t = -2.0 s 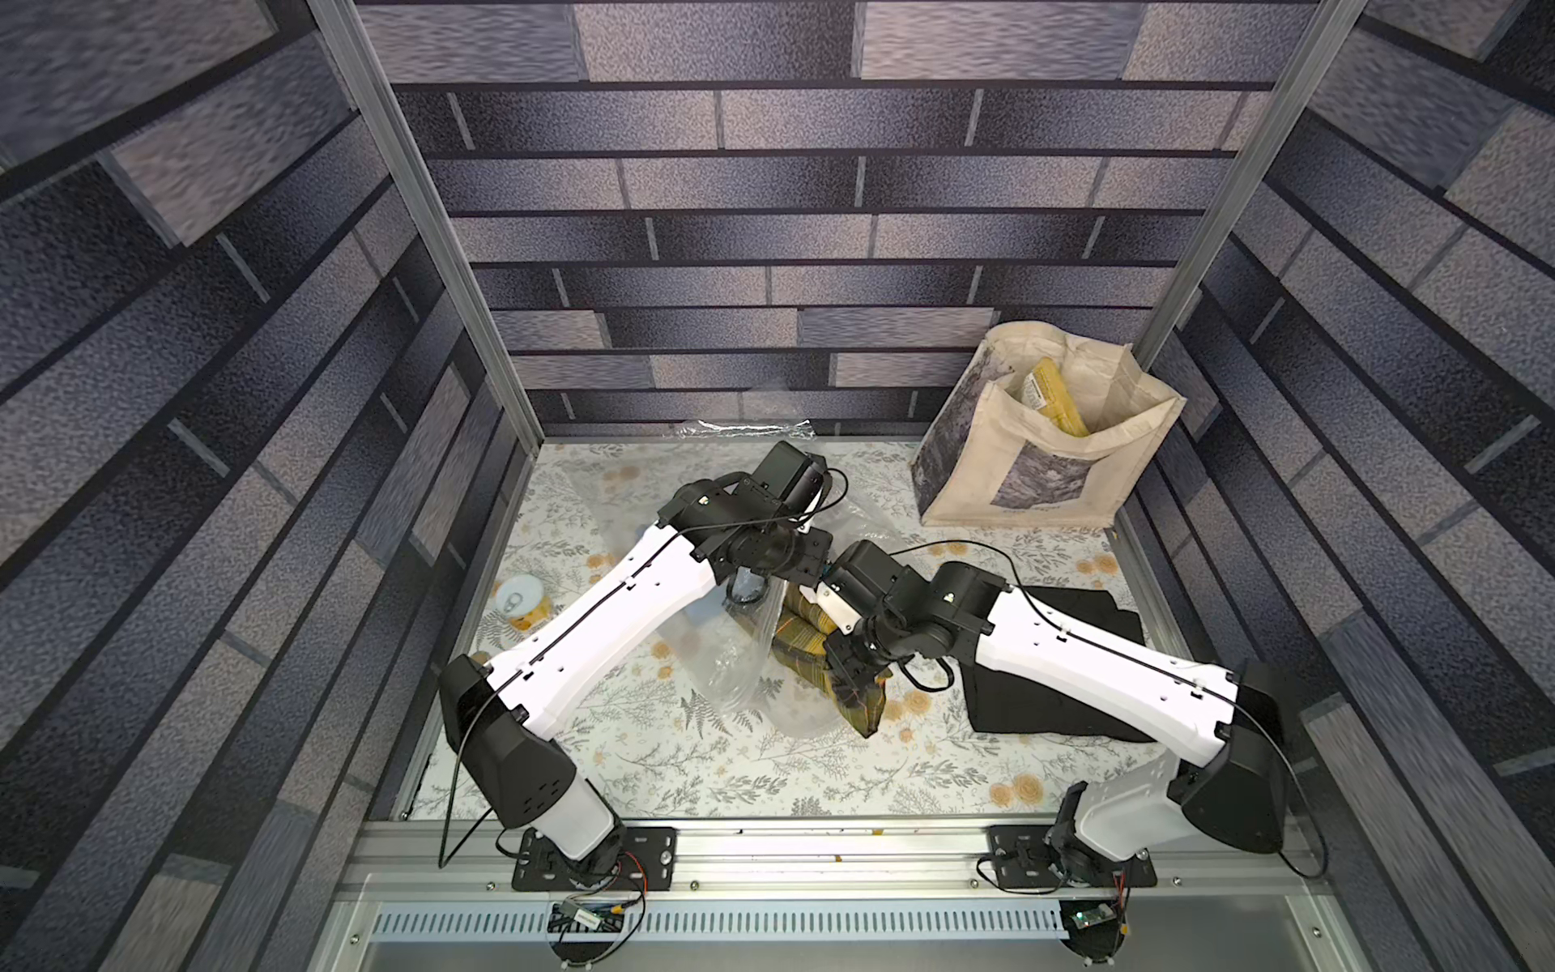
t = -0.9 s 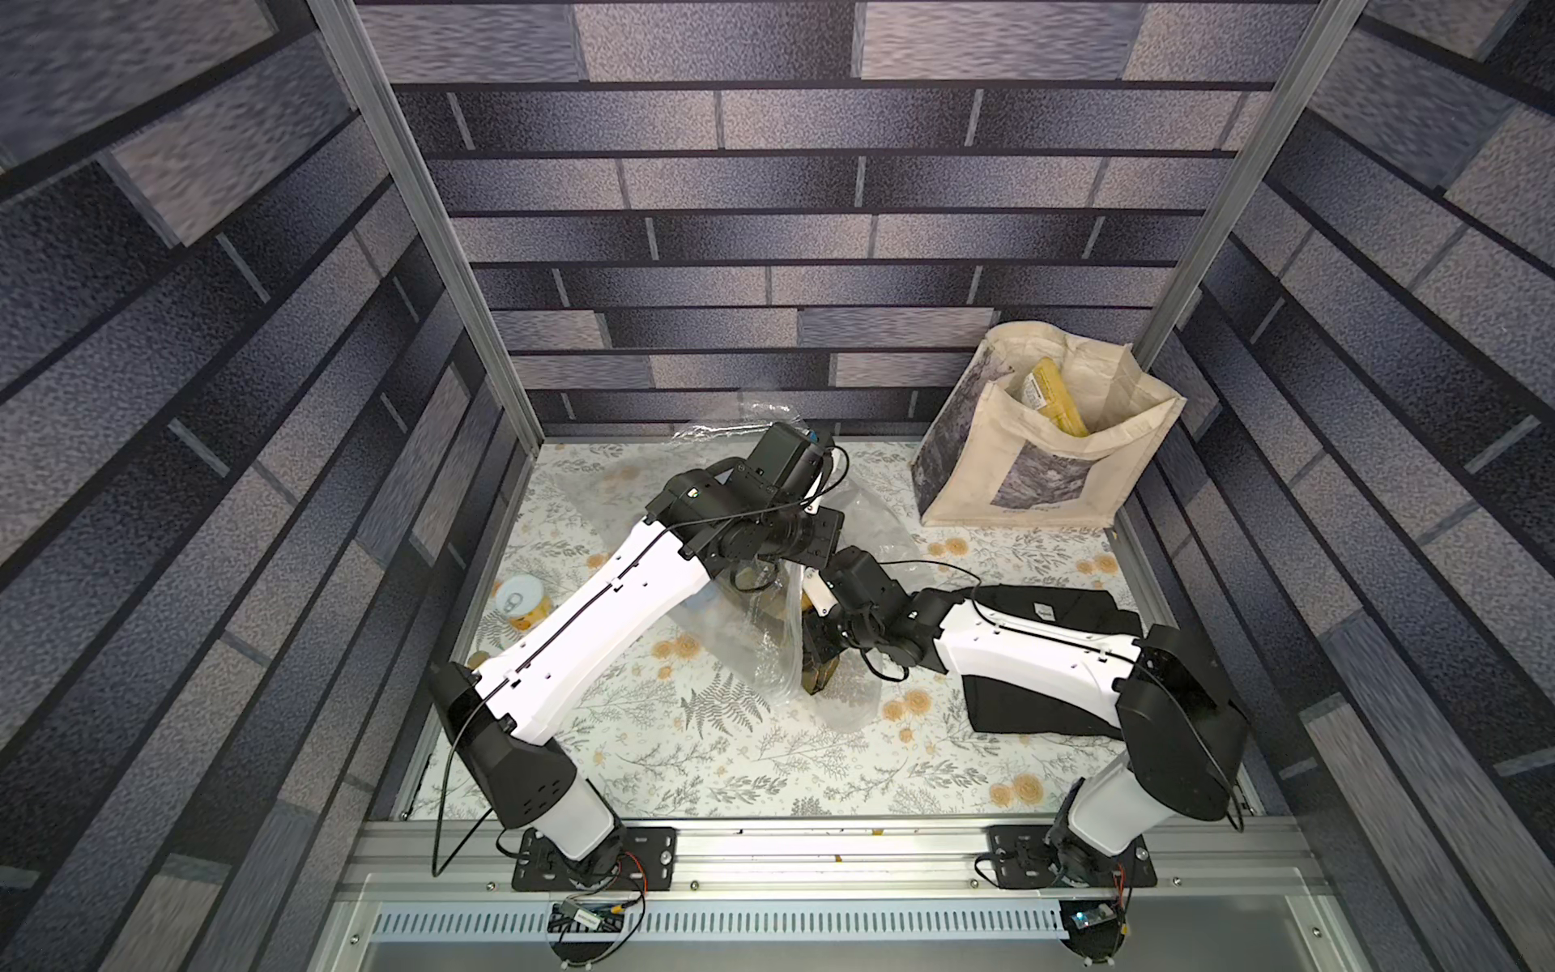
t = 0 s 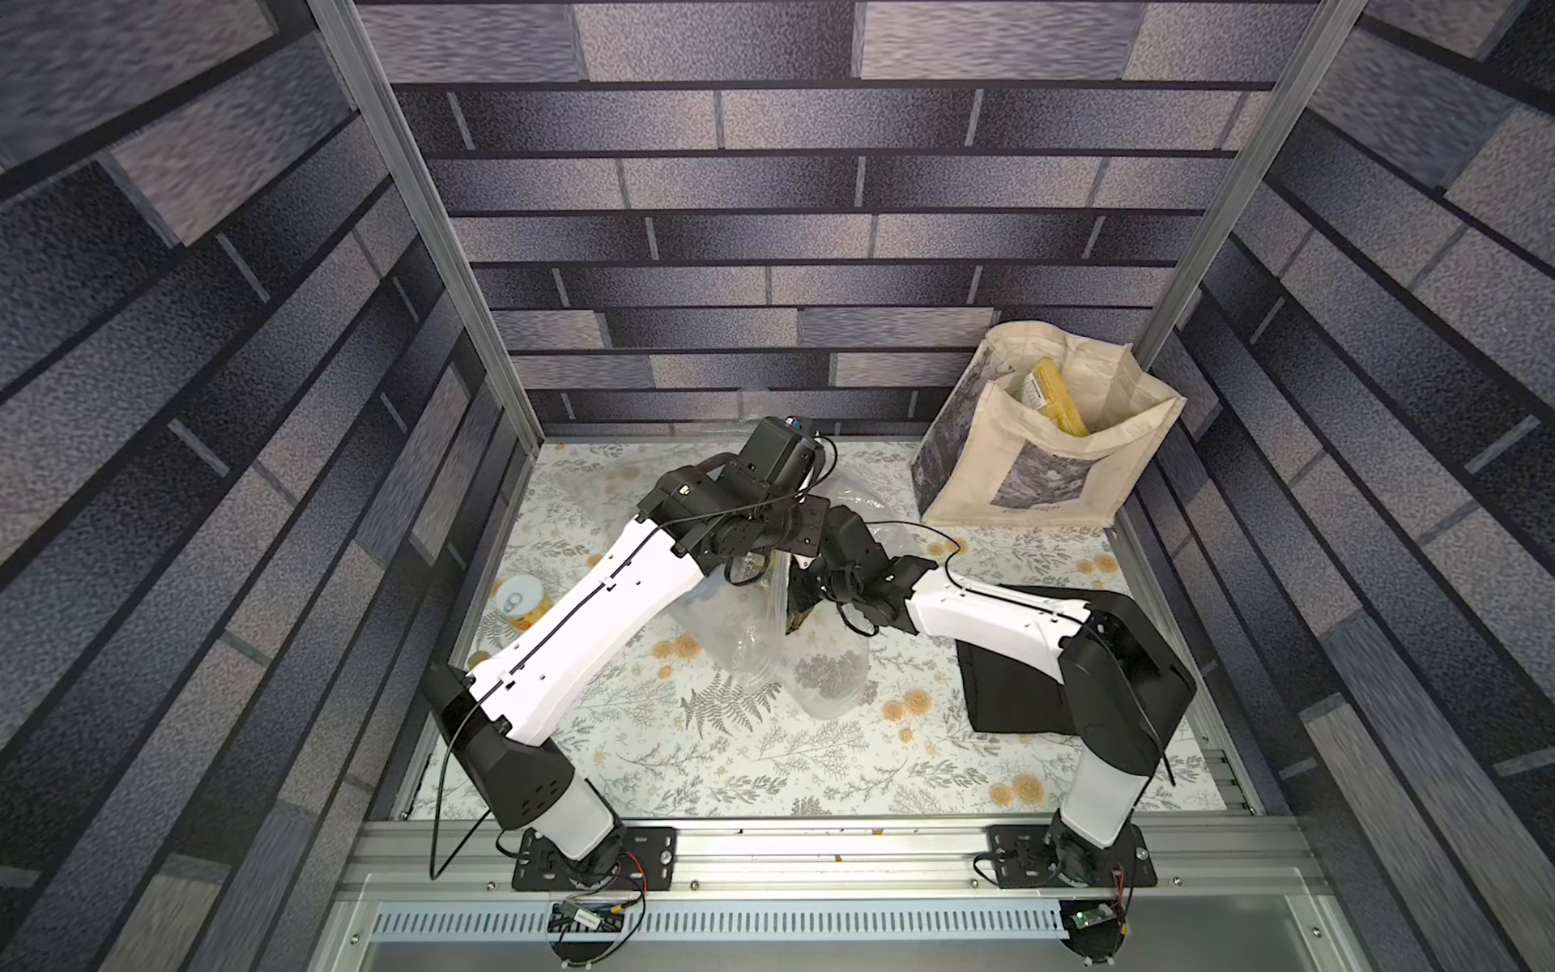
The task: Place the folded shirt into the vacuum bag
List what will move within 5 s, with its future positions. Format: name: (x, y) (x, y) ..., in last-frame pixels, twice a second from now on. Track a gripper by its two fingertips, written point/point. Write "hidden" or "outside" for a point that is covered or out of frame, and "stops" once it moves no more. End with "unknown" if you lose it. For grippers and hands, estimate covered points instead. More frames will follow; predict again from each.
yellow plaid shirt: (775, 569) (773, 573) (774, 576) (773, 574) (768, 570) (754, 567) (738, 573) (738, 573) (739, 565) (739, 560) (734, 552)
clear plastic vacuum bag: (743, 561) (742, 561) (745, 561) (754, 561) (767, 562) (775, 567) stops
robot's left gripper: (812, 523)/(812, 523) (802, 532)/(803, 533) (815, 514)/(816, 514) (859, 526)/(860, 526) (868, 536)/(868, 536) (866, 541)/(866, 542) (850, 536)/(850, 536) (856, 547)/(857, 547) (869, 540)/(870, 540) (868, 544)/(868, 545) (877, 557)/(877, 557)
robot's right gripper: (770, 575)/(777, 570) (773, 592)/(780, 588) (774, 595)/(781, 591) (769, 583)/(776, 580) (761, 572)/(768, 569) (742, 587)/(767, 574) (764, 589)/(810, 585) (794, 581)/(804, 585) (783, 528)/(783, 528) (795, 542)/(828, 554) (792, 568)/(813, 586)

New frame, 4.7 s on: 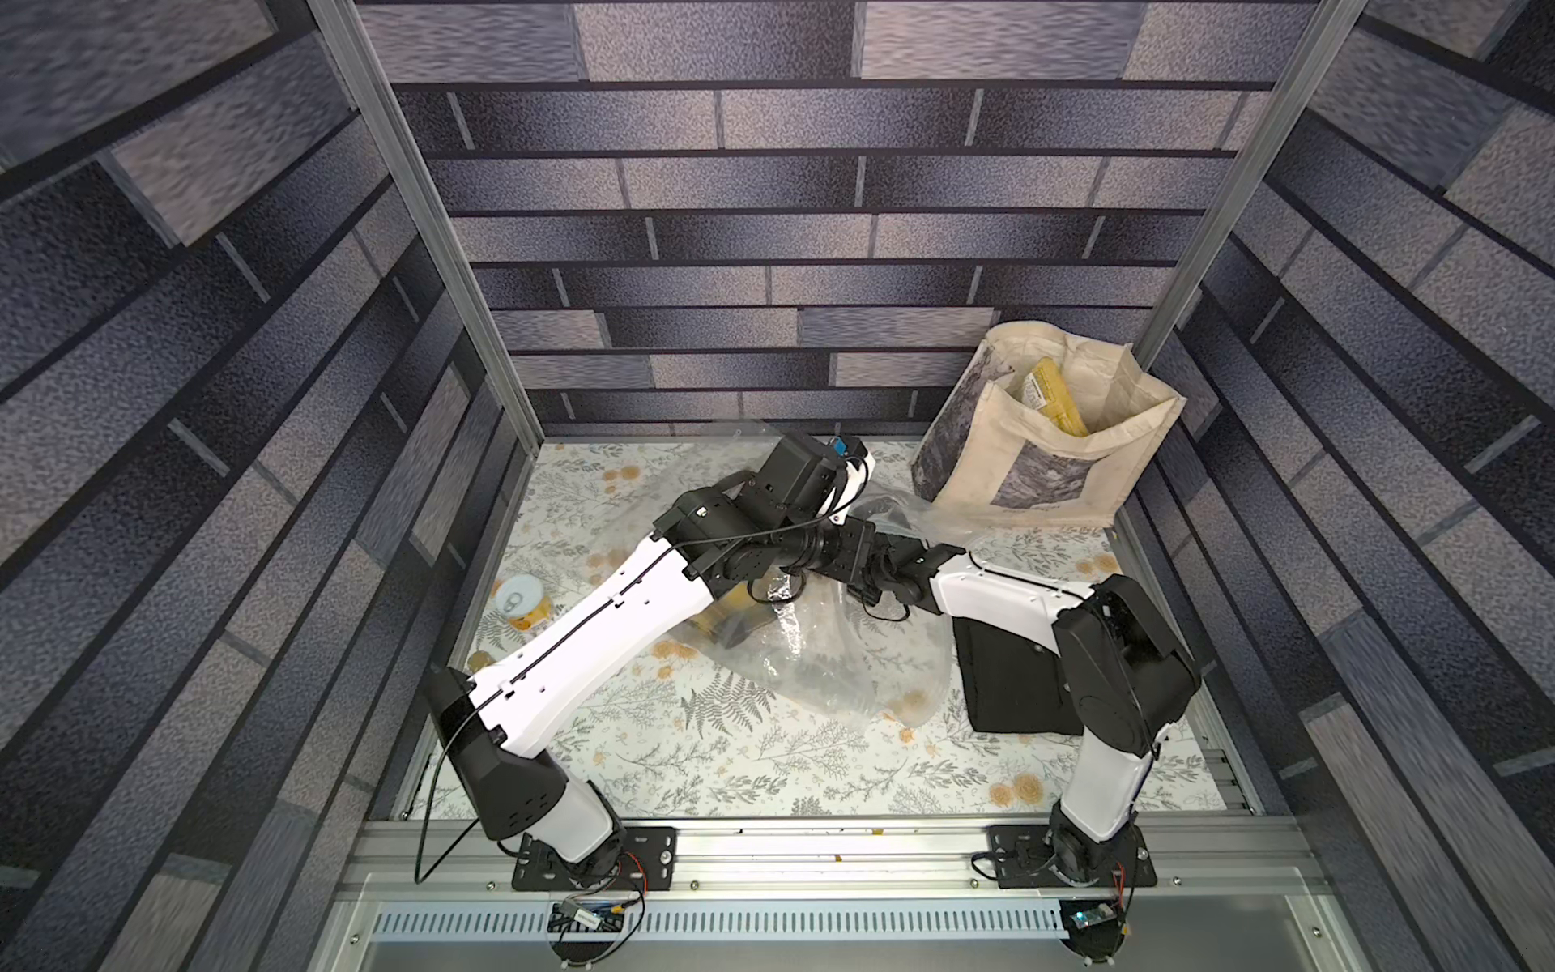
yellow plaid shirt: (739, 561) (732, 546) (723, 536) (714, 530) (712, 532) (702, 522) (714, 520) stops
robot's left gripper: (869, 548)/(870, 548) (880, 559)/(880, 560) (879, 561)/(880, 561) (843, 543)/(843, 544) (836, 541)/(837, 542) (847, 565)/(850, 565) (872, 610)/(877, 611) (870, 616)/(876, 617) (850, 619)/(878, 626) (763, 590)/(796, 587) (724, 615)/(754, 609)
robot's right gripper: (806, 559)/(839, 579) (791, 574)/(799, 581) (771, 534)/(776, 542) (788, 566)/(808, 589) (817, 590)/(848, 603) (899, 562)/(934, 575) (948, 535)/(985, 558) (965, 561)/(1002, 586) (963, 578)/(966, 580) (965, 579)/(967, 581) (968, 591)/(971, 593)

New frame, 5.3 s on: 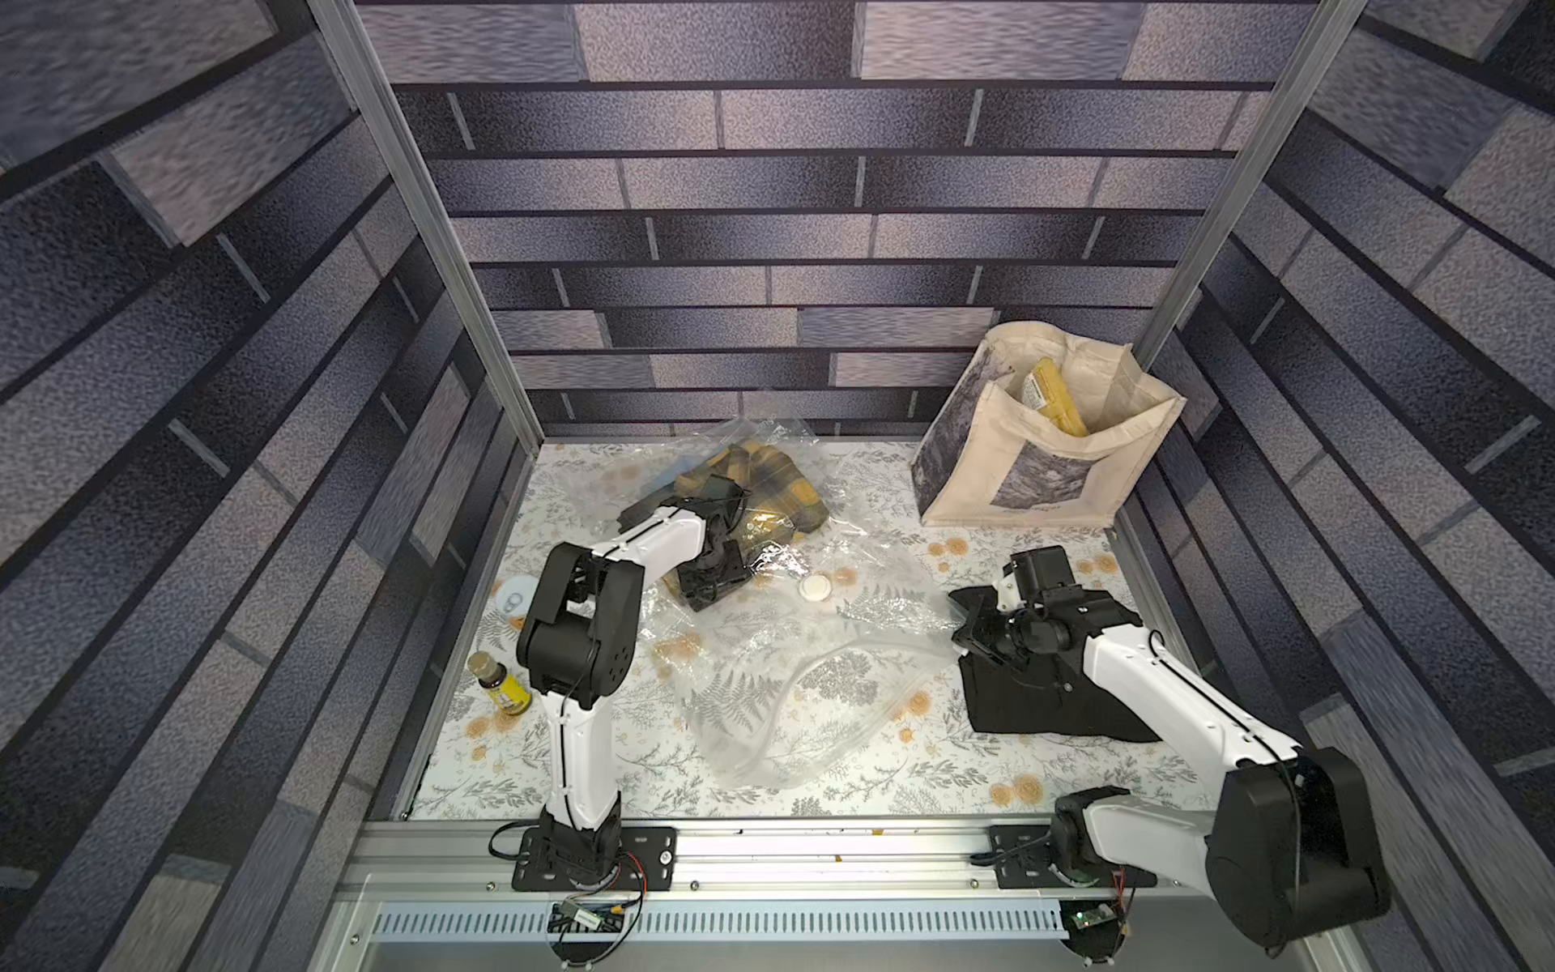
black buttoned shirt: (1057, 663) (1057, 663) (1057, 663) (1057, 663) (1051, 659) (1028, 640) (1001, 626) (991, 625) stops
robot's left gripper: (702, 590)/(731, 582) (674, 570)/(703, 563) (748, 549)/(785, 549) (841, 601)/(881, 607) (858, 619)/(897, 624) (855, 662)/(894, 666) (801, 685)/(840, 684) (838, 581)/(878, 583) (896, 550)/(951, 578) (873, 519)/(926, 544) (934, 572)/(979, 590)
robot's right gripper: (953, 638)/(955, 640) (894, 694)/(902, 697) (950, 634)/(994, 649) (958, 640)/(1001, 643) (962, 646)/(979, 647) (966, 607)/(967, 607) (938, 588)/(941, 588) (919, 580)/(954, 590) (1033, 617)/(1082, 661) (1037, 641)/(1071, 677) (1022, 652)/(1034, 666)

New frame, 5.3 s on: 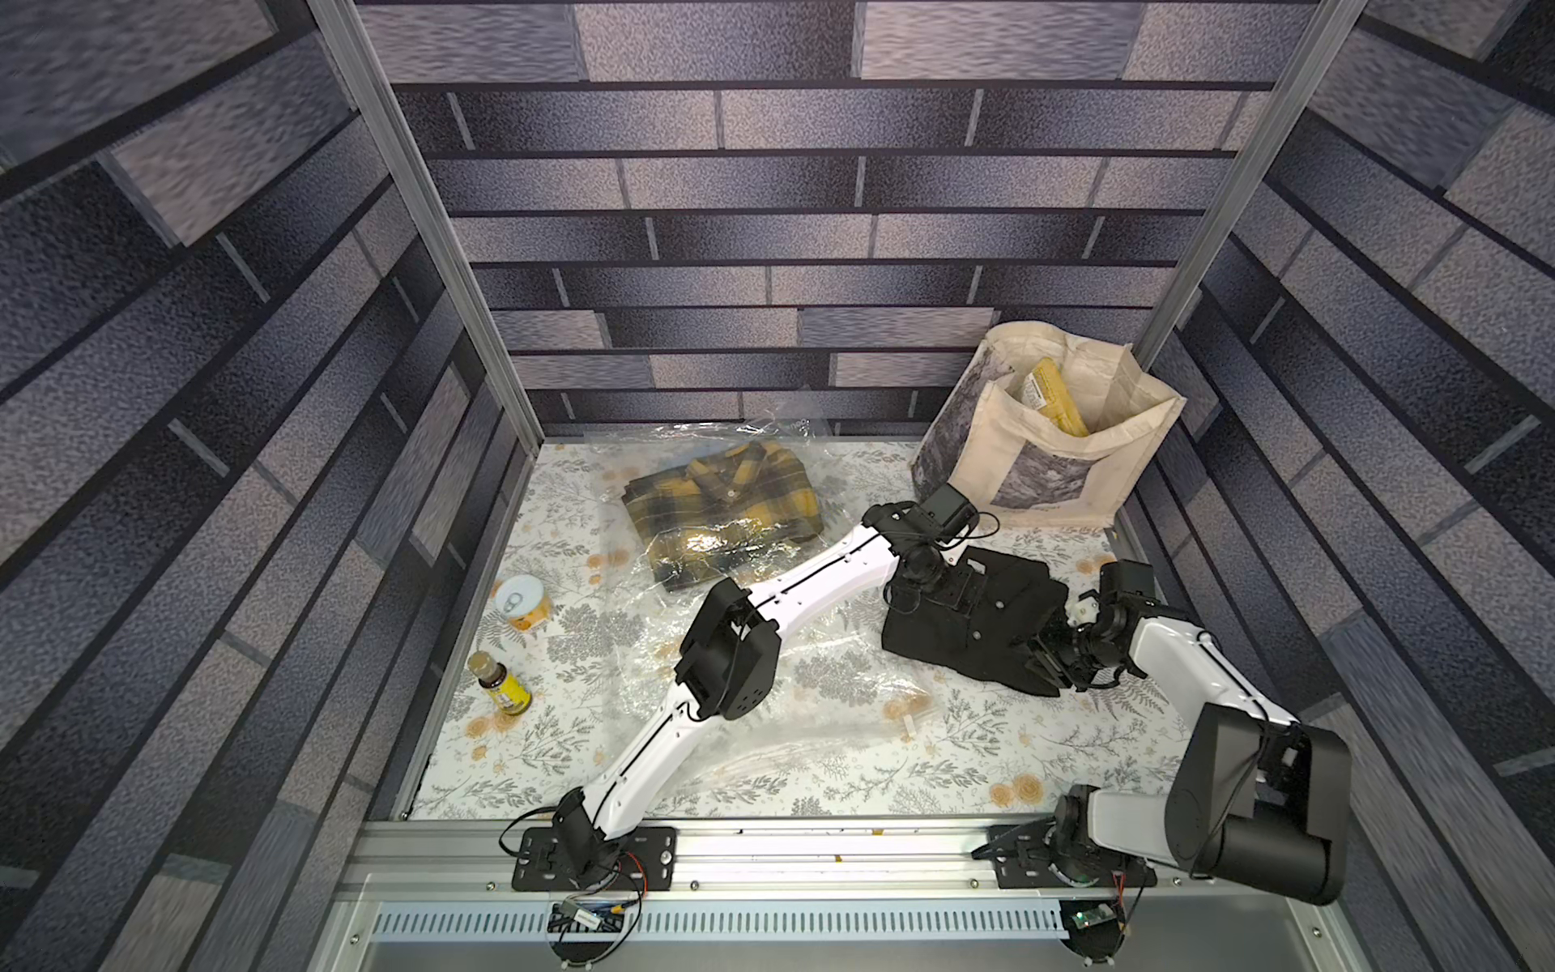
black buttoned shirt: (977, 617) (977, 617) (977, 620) (979, 618) (983, 617) (983, 617) (967, 618) (952, 623) (946, 628) (934, 621) (911, 587)
robot's left gripper: (935, 592)/(979, 607) (947, 598)/(989, 611) (948, 619)/(987, 631) (952, 628)/(989, 639) (970, 619)/(1005, 623) (928, 606)/(962, 605) (917, 635)/(946, 635) (901, 628)/(926, 626) (843, 592)/(868, 588) (806, 617)/(835, 615) (767, 624)/(801, 625)
robot's right gripper: (1011, 645)/(1027, 664) (1044, 654)/(1065, 678) (1039, 649)/(1060, 672) (1036, 655)/(1040, 660) (1054, 653)/(1056, 654) (1058, 638)/(1060, 638) (991, 614)/(994, 614) (947, 626)/(949, 626) (908, 632)/(940, 636) (931, 650)/(949, 646) (946, 606)/(950, 605)

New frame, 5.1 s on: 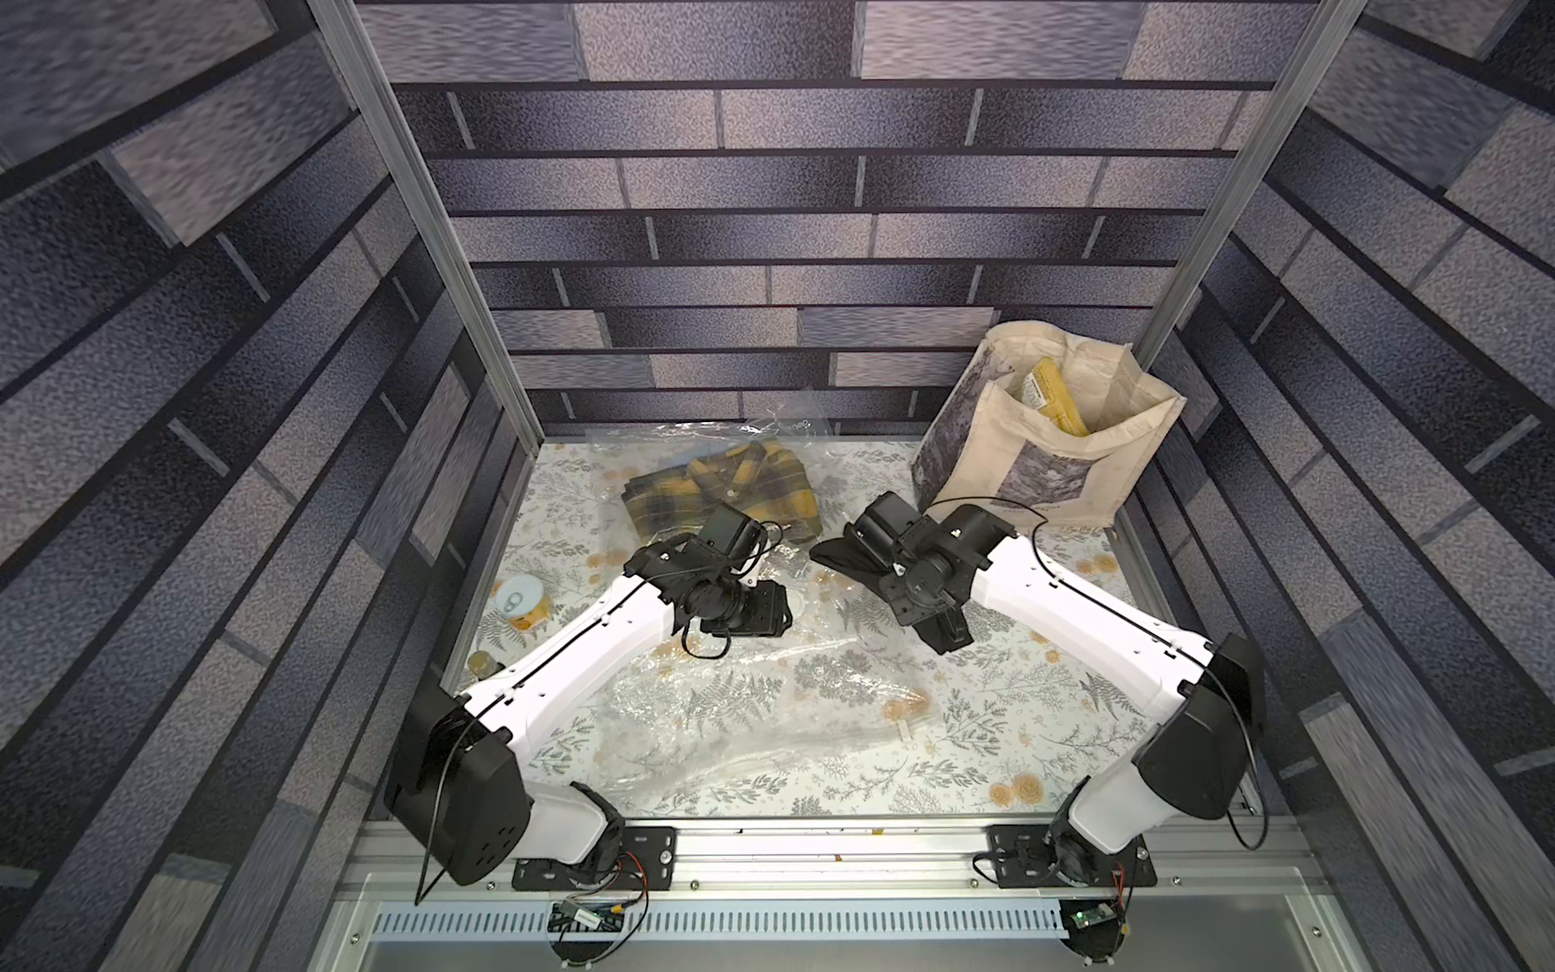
black buttoned shirt: (906, 581) (831, 612) (865, 588) (906, 601) (946, 614) (962, 640) (936, 673) (902, 689) (877, 700) (862, 709) (843, 695)
clear plastic vacuum bag: (741, 610) (741, 610) (748, 605) (752, 603) (756, 601) (758, 590) (758, 576) (757, 569) (756, 567) stops
robot's left gripper: (755, 623)/(789, 622) (725, 618)/(760, 614) (759, 640)/(802, 647) (789, 713)/(834, 747) (797, 707)/(823, 741) (816, 681)/(821, 686) (831, 634)/(832, 634) (827, 611)/(828, 611) (839, 596)/(839, 596) (832, 584)/(833, 584) (817, 563)/(817, 563)
robot's right gripper: (921, 595)/(926, 593) (852, 641)/(855, 640) (884, 608)/(887, 607) (901, 579)/(905, 579) (963, 606)/(967, 606) (985, 665)/(989, 664) (954, 693)/(958, 692) (929, 723)/(933, 722) (880, 707)/(884, 705) (881, 723)/(885, 720) (848, 720)/(850, 717)

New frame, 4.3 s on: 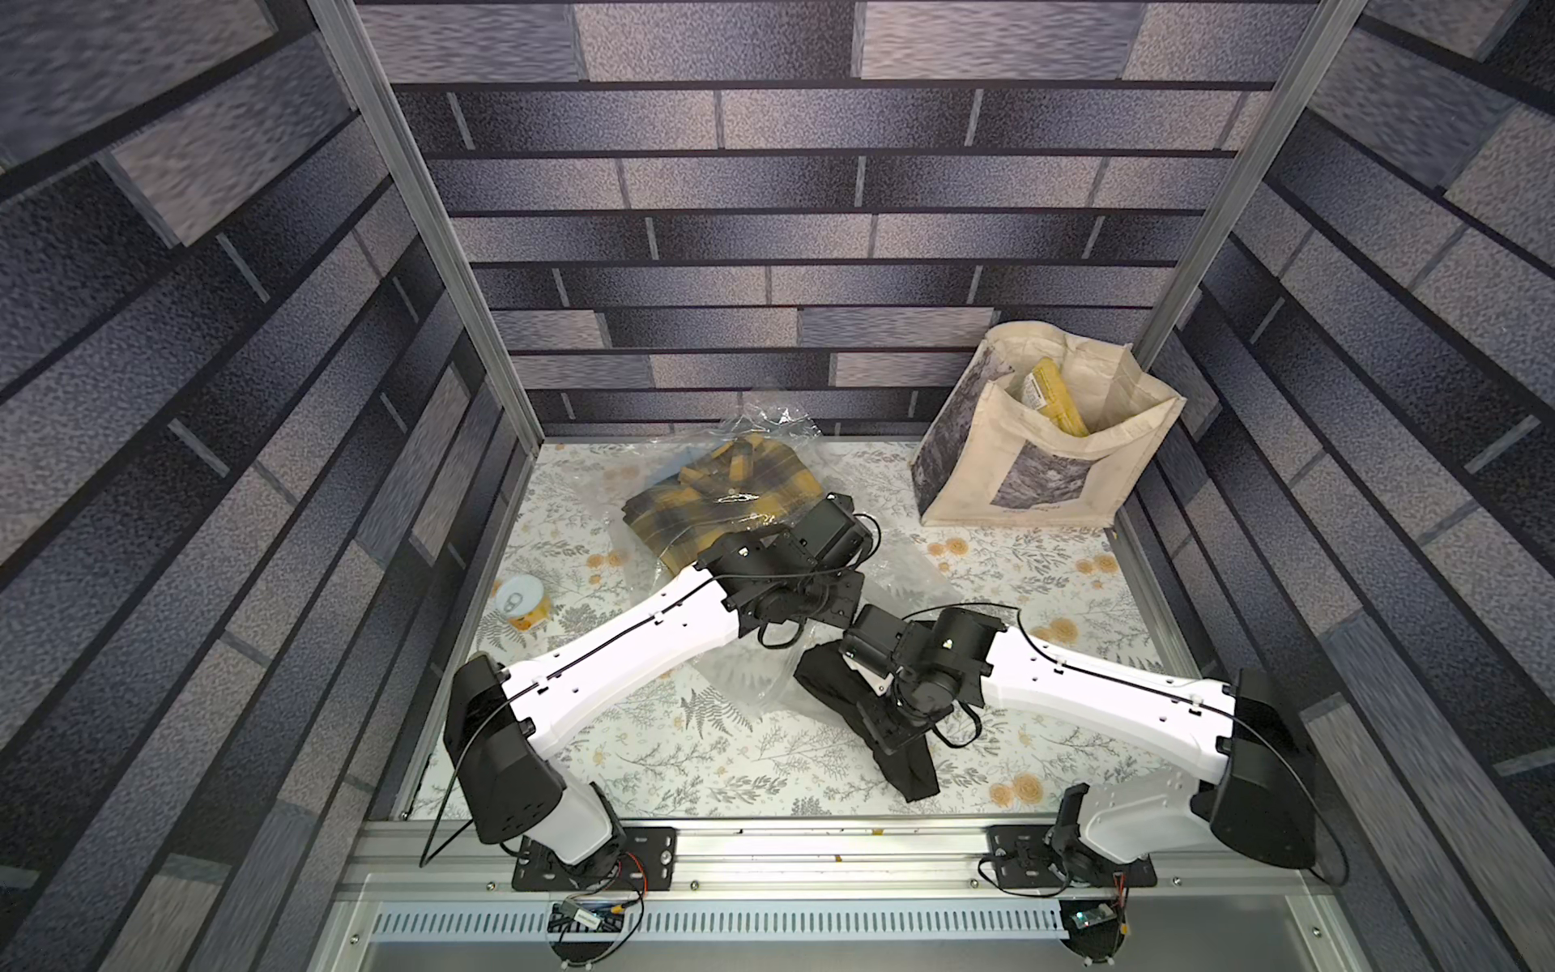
black buttoned shirt: (870, 714) (851, 701) (849, 696) (843, 686) (828, 666) (817, 654) (809, 646) (803, 644) (806, 631) stops
robot's left gripper: (839, 593)/(840, 593) (814, 566)/(815, 566) (824, 562)/(824, 562) (850, 580)/(850, 580) (836, 579)/(837, 579) (822, 556)/(822, 556) (834, 572)/(834, 572) (852, 581)/(852, 581) (867, 572)/(867, 572) (878, 573)/(878, 573) (889, 580)/(890, 581)
robot's right gripper: (881, 733)/(885, 730) (868, 718)/(871, 716) (845, 726)/(847, 723) (861, 698)/(864, 696) (829, 670)/(832, 667) (807, 643)/(809, 640) (805, 664)/(842, 637) (861, 666)/(894, 662) (875, 614)/(877, 614) (859, 613)/(899, 612) (885, 638)/(927, 649)

